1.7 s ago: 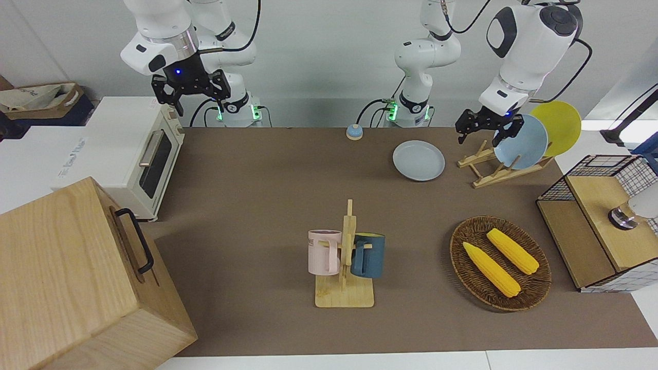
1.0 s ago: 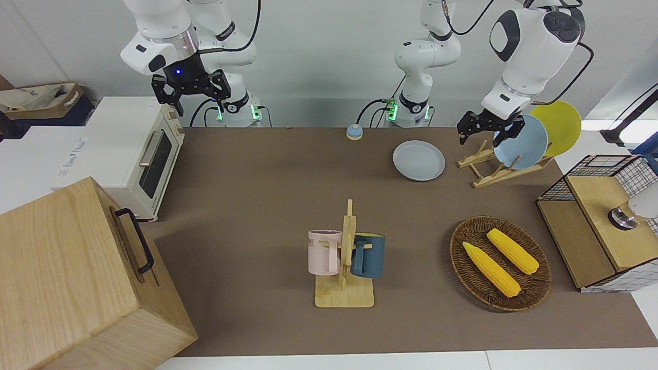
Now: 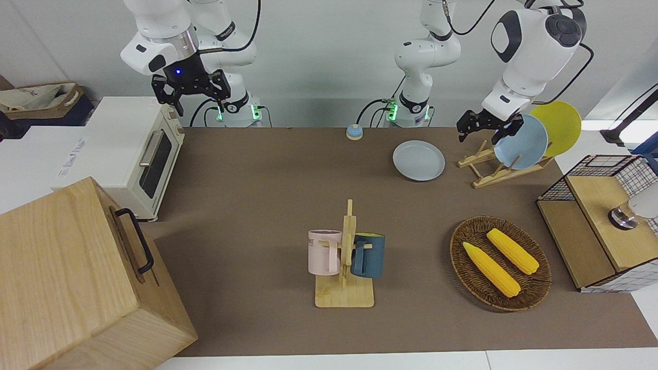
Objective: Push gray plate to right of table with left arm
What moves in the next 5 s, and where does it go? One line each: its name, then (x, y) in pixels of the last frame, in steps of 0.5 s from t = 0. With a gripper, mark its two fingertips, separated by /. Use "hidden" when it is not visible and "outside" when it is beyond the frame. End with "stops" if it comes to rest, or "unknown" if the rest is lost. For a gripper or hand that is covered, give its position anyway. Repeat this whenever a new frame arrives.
robot's left gripper: (461, 140)/(491, 142) (461, 139)/(491, 141) (453, 139)/(481, 141) (447, 143)/(475, 144) (442, 151)/(468, 151) (437, 156)/(462, 157) (432, 161)/(457, 162) (429, 164)/(453, 165) (427, 167)/(450, 168) (430, 168)/(445, 169) (437, 169)/(440, 169)

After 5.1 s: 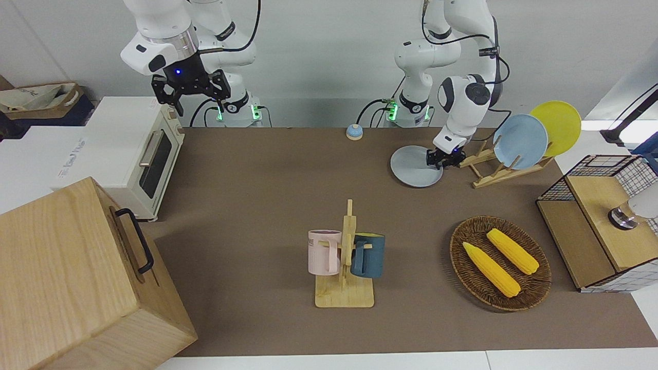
gray plate: (416, 166) (405, 169) (393, 171) (370, 173) (352, 175) (327, 177) (303, 180) (283, 182) (277, 181) (270, 179) (266, 179)
robot's left gripper: (437, 169)/(440, 169) (435, 169)/(437, 169) (414, 170)/(416, 170) (391, 172)/(394, 171) (373, 173)/(375, 173) (349, 174)/(352, 174) (323, 176)/(326, 175) (306, 178)/(309, 177) (294, 176)/(297, 175) (290, 175)/(292, 174) (284, 176)/(295, 173)

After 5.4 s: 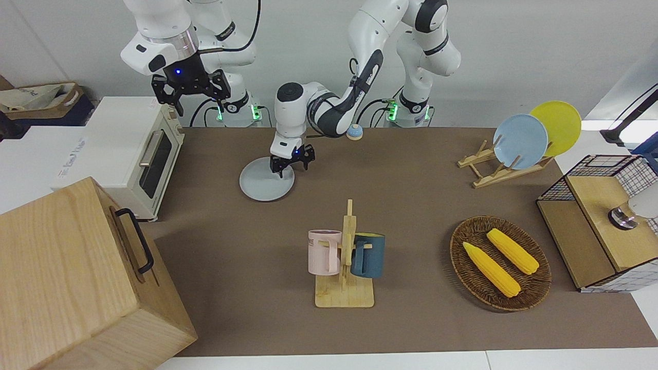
robot's left gripper: (281, 176)/(304, 169) (302, 178)/(327, 170) (337, 171)/(364, 163) (386, 158)/(415, 151) (425, 144)/(455, 139) (458, 134)/(489, 131) (456, 128)/(487, 128) (453, 127)/(485, 128) (471, 124)/(502, 124) (471, 123)/(501, 123) (464, 125)/(495, 127)

